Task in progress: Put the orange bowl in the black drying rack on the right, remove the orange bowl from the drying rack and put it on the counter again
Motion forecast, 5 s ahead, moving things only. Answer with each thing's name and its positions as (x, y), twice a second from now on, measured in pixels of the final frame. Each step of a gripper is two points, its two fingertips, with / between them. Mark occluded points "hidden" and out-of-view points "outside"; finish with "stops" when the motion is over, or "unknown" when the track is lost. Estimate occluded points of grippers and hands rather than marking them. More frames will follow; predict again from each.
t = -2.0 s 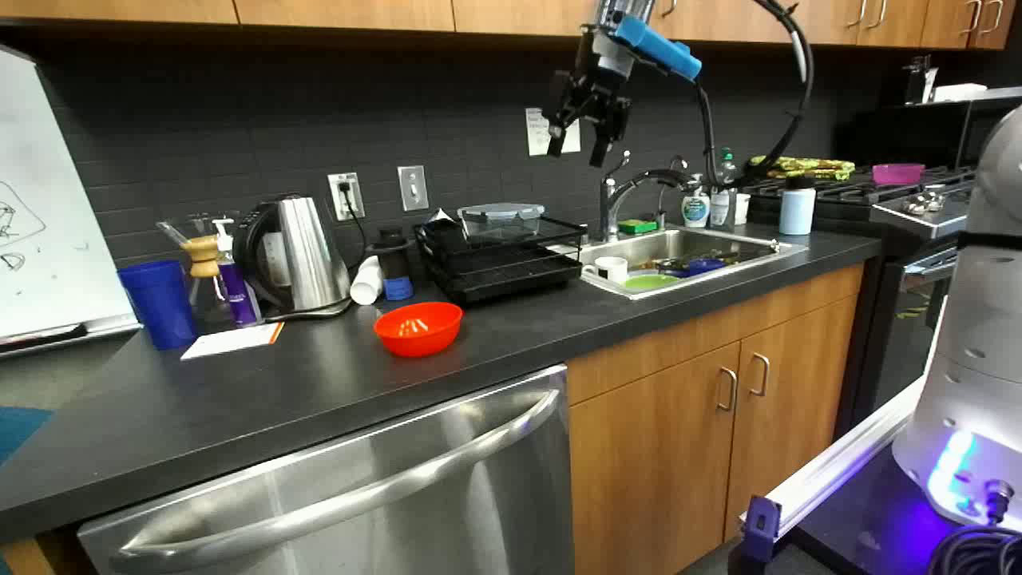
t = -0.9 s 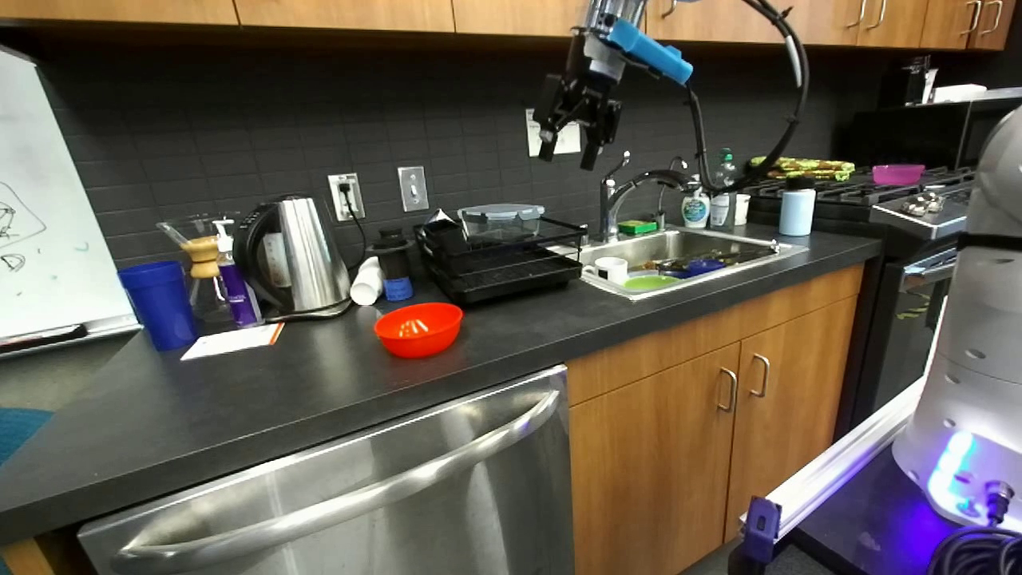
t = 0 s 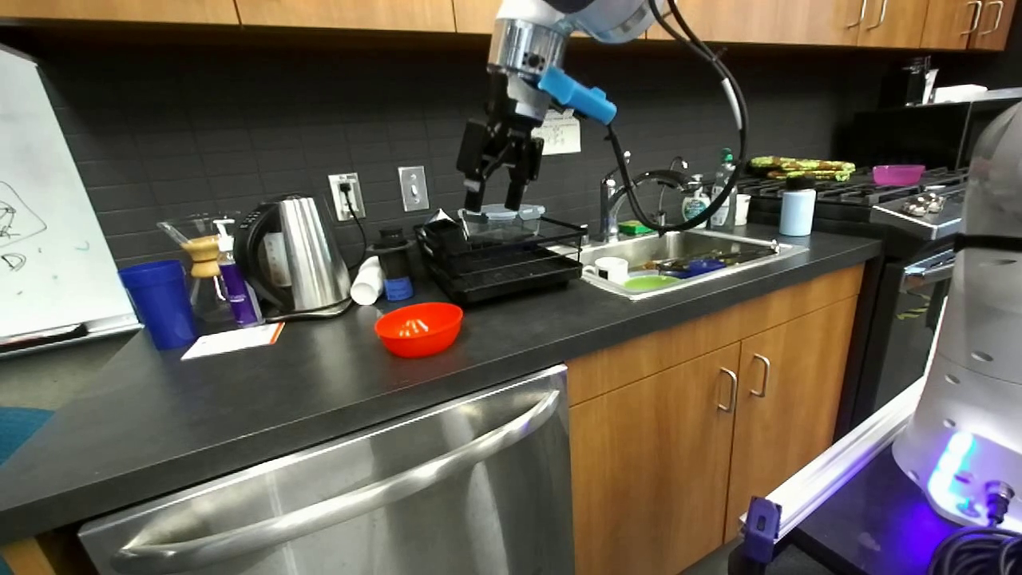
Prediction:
orange bowl: (418, 329) (418, 329) (418, 329) (418, 329) (418, 329) (418, 329) (418, 329) (419, 330) (421, 332) (417, 332) (392, 315)
gripper: (508, 212)/(473, 214) (487, 235)/(444, 249) (476, 247)/(419, 256) (459, 277)/(401, 285) (478, 285)/(427, 294) (486, 296)/(436, 306) (487, 304)/(438, 315) (487, 308)/(442, 319) (474, 322)/(457, 326) (460, 321)/(457, 322) (445, 314)/(442, 314)

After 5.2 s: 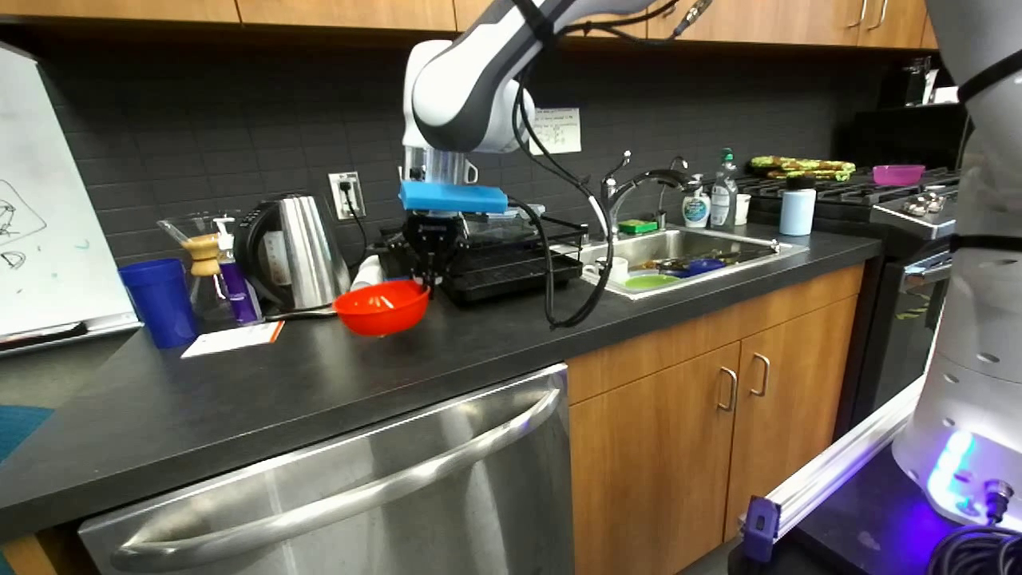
orange bowl: (382, 308) (358, 218) (404, 164) (449, 155) (482, 179) (494, 196) (505, 213) (508, 223) (503, 226) (508, 233) (500, 252)
gripper: (427, 299)/(424, 299) (403, 223)/(399, 222) (446, 171)/(443, 170) (484, 160)/(481, 159) (528, 190)/(525, 190) (546, 203)/(544, 203) (546, 222)/(543, 222) (541, 225)/(538, 225) (535, 229)/(533, 229) (540, 233)/(537, 232) (531, 251)/(528, 251)

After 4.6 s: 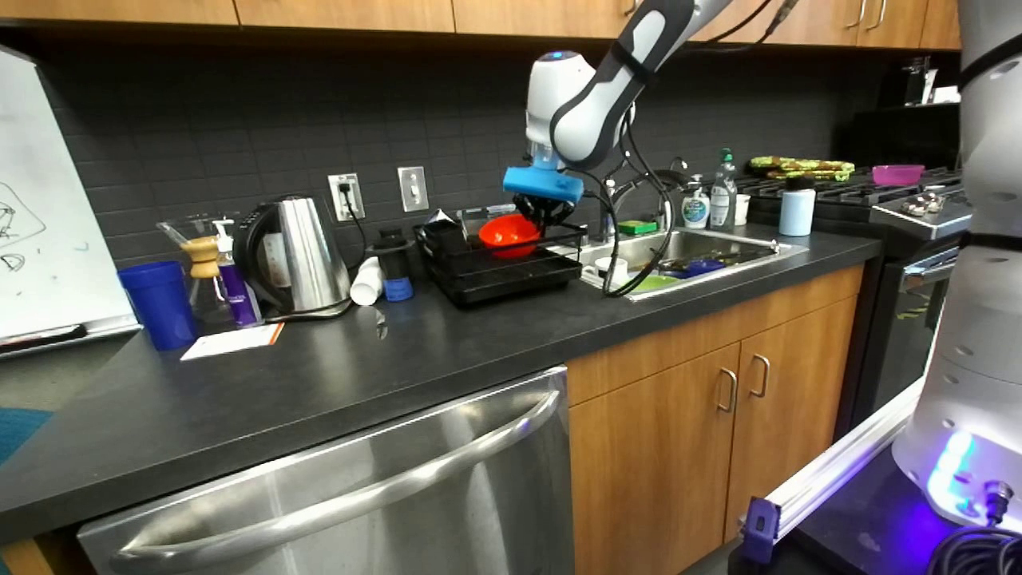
orange bowl: (509, 236) (497, 256) stops
gripper: (541, 237)/(538, 236) (528, 253)/(523, 252) (527, 251)/(500, 246) (530, 236)/(488, 229) (532, 196)/(488, 190) (529, 200)/(476, 185) (581, 174)/(526, 157) stops

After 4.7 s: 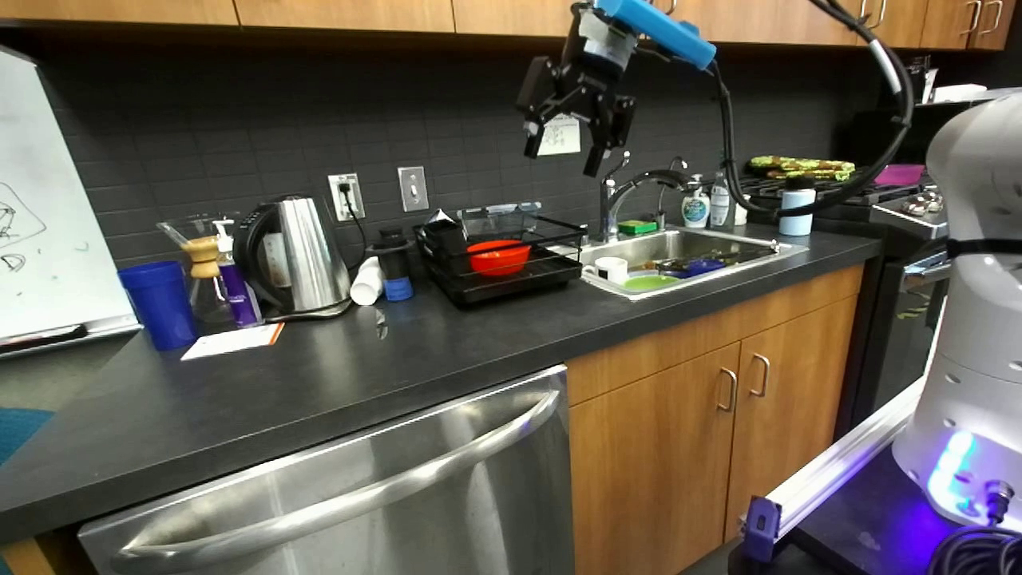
gripper: (585, 178)/(530, 162) (575, 174)/(520, 160) (553, 173)/(500, 159) (546, 172)/(494, 161) (551, 167)/(503, 157) (547, 187)/(500, 179) (541, 220)/(496, 218) (534, 219)/(491, 221) (531, 218)/(491, 226) (528, 222)/(490, 230) (522, 227)/(486, 236)

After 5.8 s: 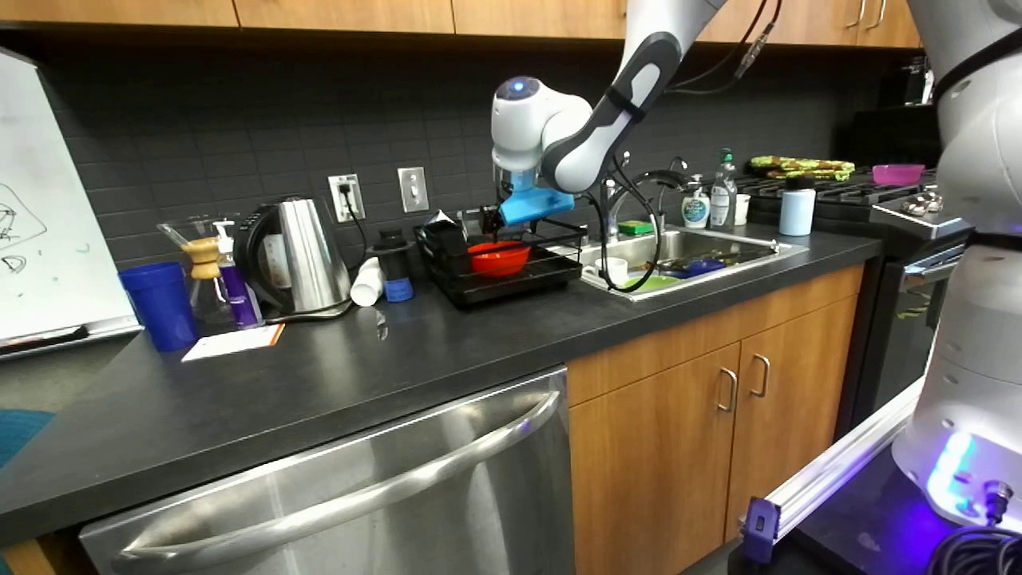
orange bowl: (498, 257) (498, 257) (498, 257) (494, 257) (491, 256) (487, 251) (480, 228) (471, 200) (451, 167) (438, 195) (428, 233)
gripper: (530, 230)/(494, 240) (530, 236)/(495, 247) (527, 241)/(495, 251) (521, 247)/(507, 251) (518, 247)/(514, 248) (515, 243)/(511, 244) (495, 195)/(491, 196) (486, 172)/(482, 173) (470, 135)/(466, 136) (441, 112)/(436, 112) (437, 183)/(433, 184)

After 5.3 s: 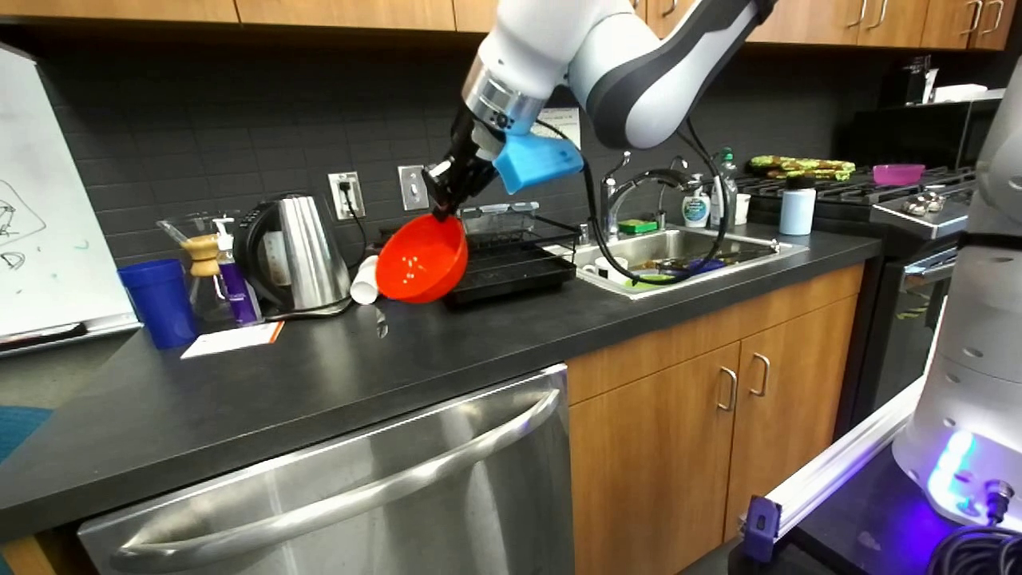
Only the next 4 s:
orange bowl: (422, 259) (410, 312) (390, 319) (393, 297) (438, 324) stops
gripper: (441, 218)/(436, 220) (430, 271)/(425, 273) (411, 273)/(405, 275) (415, 257)/(409, 258) (425, 260)/(406, 265) (440, 256)/(397, 270) (446, 261)/(400, 276) stops

